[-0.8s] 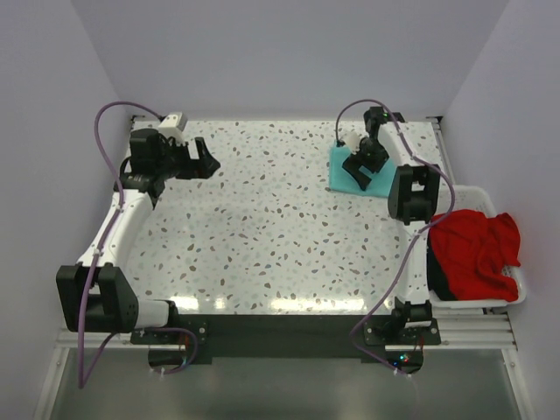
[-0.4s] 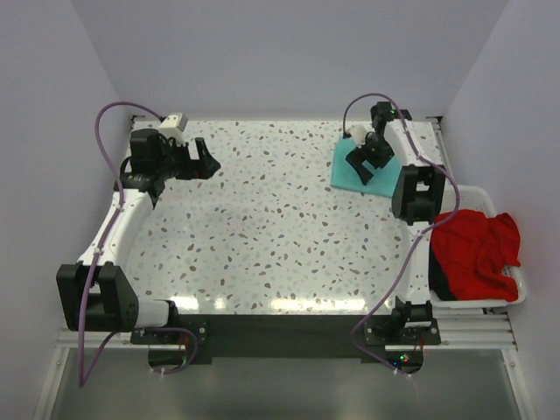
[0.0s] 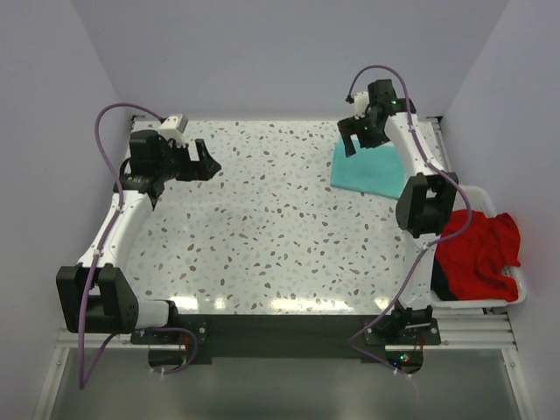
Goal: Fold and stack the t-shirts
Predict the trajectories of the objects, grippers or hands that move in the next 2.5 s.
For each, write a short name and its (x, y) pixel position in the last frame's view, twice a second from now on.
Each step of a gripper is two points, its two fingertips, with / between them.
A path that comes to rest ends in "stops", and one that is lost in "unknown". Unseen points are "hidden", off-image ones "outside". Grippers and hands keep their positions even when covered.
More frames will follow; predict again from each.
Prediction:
folded teal t-shirt: (368, 169) (368, 169) (370, 168) (386, 166) (402, 163) (414, 162)
robot's right gripper: (347, 156)/(371, 147) (318, 167)/(326, 164) (319, 178)/(326, 175) (342, 177)/(349, 174) (361, 179)/(367, 175) (372, 180)/(380, 175)

